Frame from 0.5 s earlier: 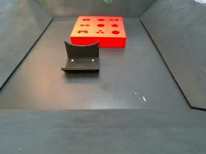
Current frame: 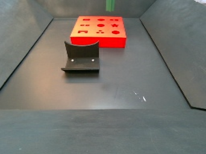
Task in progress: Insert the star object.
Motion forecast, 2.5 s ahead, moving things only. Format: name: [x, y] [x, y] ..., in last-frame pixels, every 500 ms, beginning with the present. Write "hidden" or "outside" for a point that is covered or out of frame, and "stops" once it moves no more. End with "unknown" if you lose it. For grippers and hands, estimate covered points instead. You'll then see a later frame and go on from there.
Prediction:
green star-shaped peg: [110, 5] [112, 9] [113, 11] [114, 12] [116, 13] [116, 13]

